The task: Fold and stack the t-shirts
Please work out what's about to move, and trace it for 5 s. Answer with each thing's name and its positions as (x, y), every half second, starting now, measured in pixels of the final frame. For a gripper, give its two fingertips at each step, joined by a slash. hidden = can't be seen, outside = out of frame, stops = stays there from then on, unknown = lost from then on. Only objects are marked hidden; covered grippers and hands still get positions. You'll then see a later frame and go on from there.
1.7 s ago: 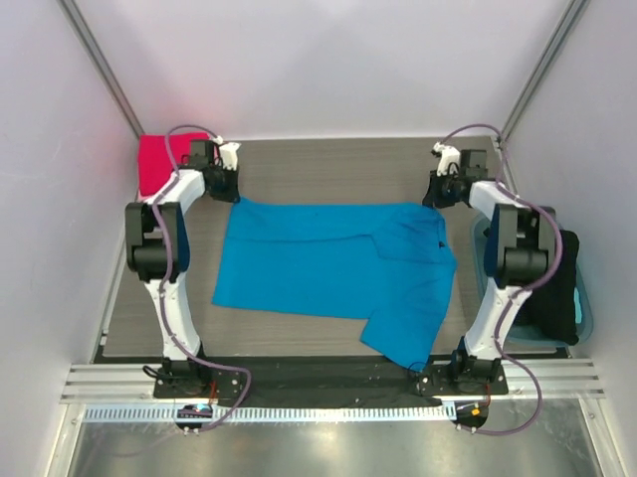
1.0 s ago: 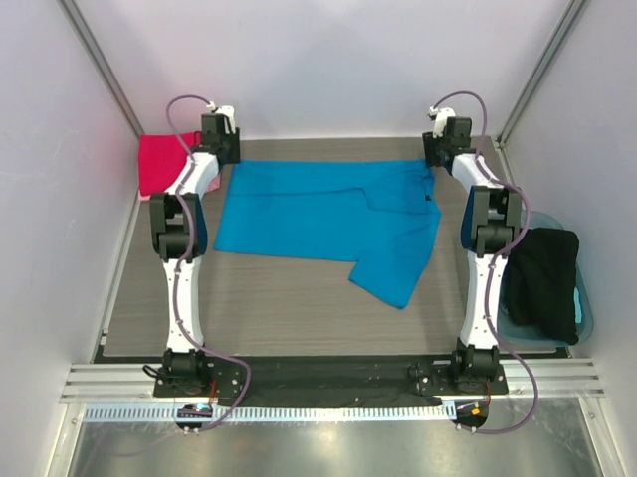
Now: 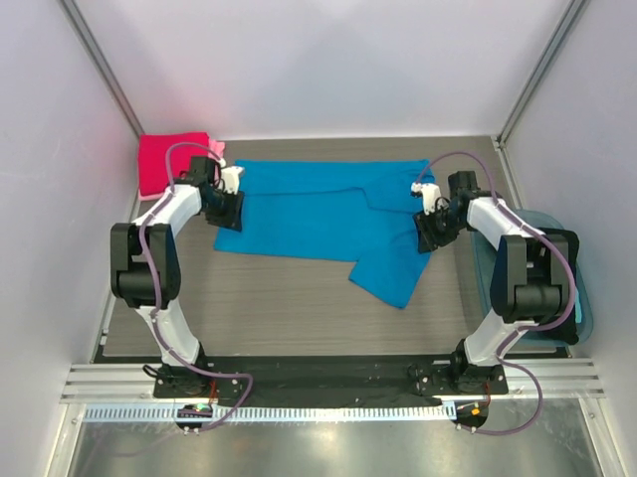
robot's right gripper: (419, 251)/(428, 246) (421, 262)/(429, 257) (424, 262)/(433, 255) (419, 204)/(426, 198) (377, 203)/(382, 197) (373, 210)/(378, 203) (370, 212)/(376, 206) (373, 211)/(373, 211) (370, 209)/(370, 209) (369, 211)/(374, 205) (417, 214)/(424, 209)

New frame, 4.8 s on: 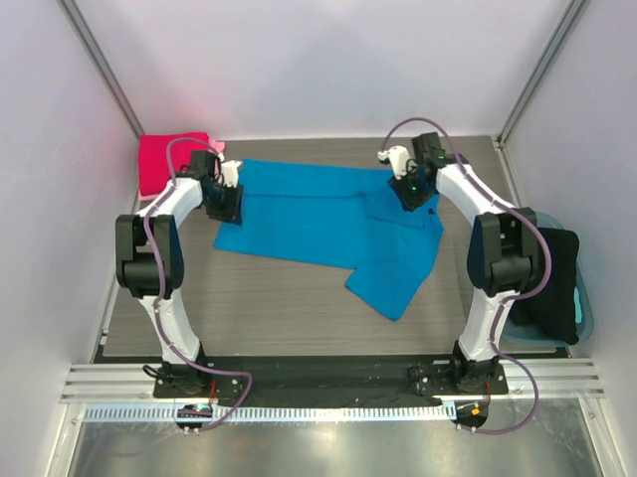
robot's right gripper: (403, 209)/(410, 204) (417, 222)/(424, 216) (416, 229)/(422, 224) (418, 226)/(420, 224) (421, 221)/(422, 221) (420, 227)/(425, 223) (419, 231)/(422, 228) (420, 228)/(420, 228) (420, 224)/(420, 224) (415, 230)/(420, 225) (403, 278)/(404, 268)

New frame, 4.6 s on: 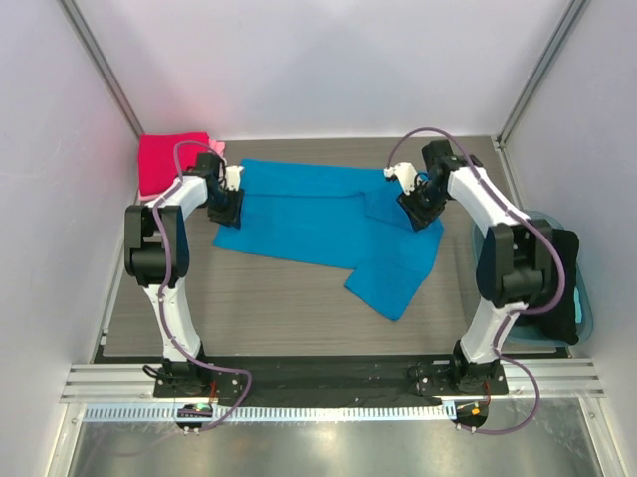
blue t-shirt: (337, 227) (337, 227) (337, 227) (337, 227) (337, 227) (337, 226) (337, 225) (337, 225) (336, 223) (334, 220) (335, 208)
robot's left gripper: (231, 225)/(240, 227) (227, 223)/(240, 225) (223, 221)/(236, 223) (223, 215)/(236, 217) (221, 216)/(234, 219) (190, 233)/(206, 231) (209, 247)/(220, 243) (217, 248)/(217, 248) (214, 241)/(215, 241) (217, 234)/(217, 234) (218, 203)/(218, 202)
robot's right gripper: (414, 230)/(420, 223) (399, 291)/(399, 280) (396, 308)/(393, 297) (398, 322)/(394, 312) (394, 328)/(392, 318) (402, 311)/(402, 311) (412, 306)/(412, 306) (416, 305)/(416, 305) (427, 273)/(427, 273) (436, 253)/(436, 253) (435, 205)/(435, 205)

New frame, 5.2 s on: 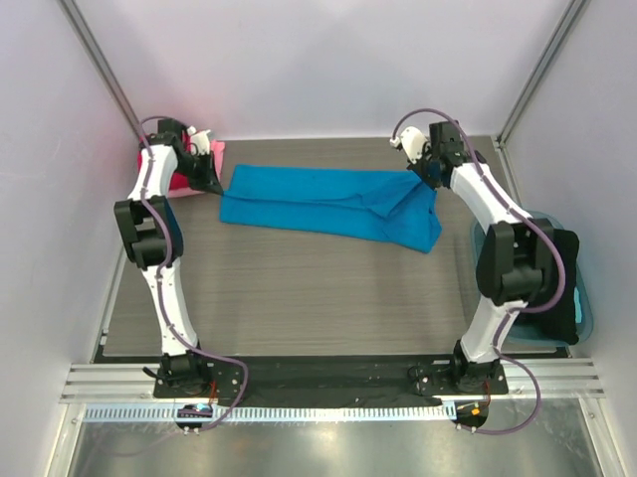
robot's left gripper: (224, 193)/(224, 193) (219, 188)/(229, 188) (223, 202)/(234, 207) (234, 215)/(243, 220) (231, 220)/(240, 226) (228, 224)/(240, 231) (225, 224)/(234, 238) (228, 224)/(233, 232) (223, 254)/(224, 256) (222, 227)/(227, 236) (220, 223)/(224, 230)
robot's right gripper: (430, 179)/(430, 179) (416, 163)/(425, 155) (418, 206)/(429, 197) (421, 237)/(431, 230) (432, 233)/(433, 232) (447, 228)/(453, 224) (434, 212)/(442, 207) (432, 207)/(439, 202) (427, 205)/(435, 201) (420, 203)/(428, 199) (419, 207)/(427, 203)

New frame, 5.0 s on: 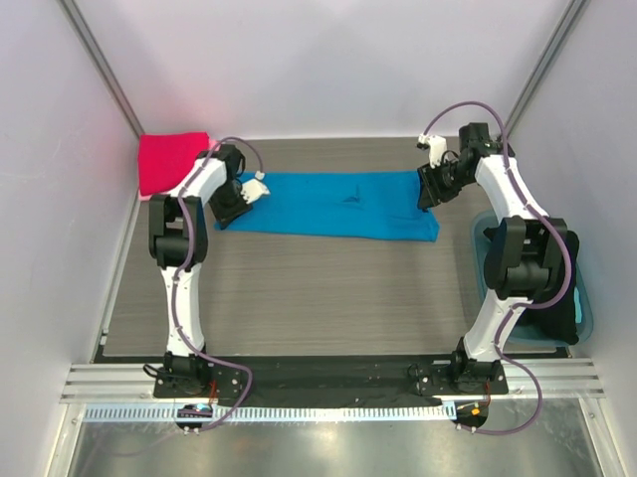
blue t-shirt: (328, 205) (330, 210) (327, 221) (328, 229) (329, 233) (329, 239) stops
robot's left gripper: (220, 221)/(224, 229) (226, 243)/(226, 244) (236, 272)/(236, 273) (245, 290)/(245, 291) (257, 297)/(257, 298) (321, 325)/(321, 325) (354, 325)/(354, 334) (339, 236)/(347, 263) (252, 229)/(278, 234) (264, 325)/(283, 315) (275, 321)/(289, 312)
robot's right gripper: (419, 207)/(427, 202) (416, 203)/(424, 198) (417, 200)/(425, 196) (416, 199)/(424, 195) (407, 199)/(408, 198) (368, 164)/(368, 164) (354, 150)/(363, 143) (403, 109)/(422, 108) (383, 223)/(397, 228) (378, 314)/(391, 324) (360, 324)/(374, 335)

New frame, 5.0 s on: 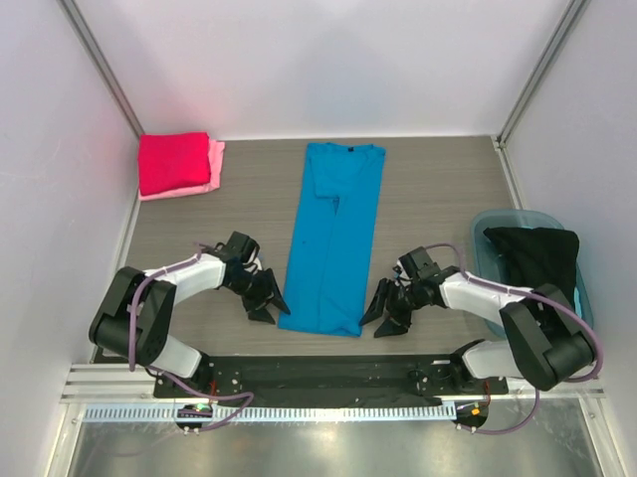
blue t-shirt: (331, 240) (331, 240) (332, 240) (334, 227) (336, 211) (337, 206) stops
robot's left gripper: (276, 321)/(289, 312) (279, 321)/(287, 315) (282, 320)/(283, 320) (290, 282)/(290, 282) (294, 228)/(295, 228) (301, 208)/(301, 208) (303, 196)/(304, 196) (281, 211)/(291, 205) (278, 251)/(290, 241) (291, 254)/(299, 246) (296, 254)/(298, 253)
robot's right gripper: (360, 324)/(374, 335) (357, 328)/(367, 336) (355, 328)/(358, 331) (360, 304)/(360, 304) (366, 244)/(366, 244) (367, 220)/(367, 220) (365, 208)/(367, 210) (383, 196)/(395, 207) (360, 259)/(371, 271) (360, 261)/(367, 270) (365, 260)/(368, 264)

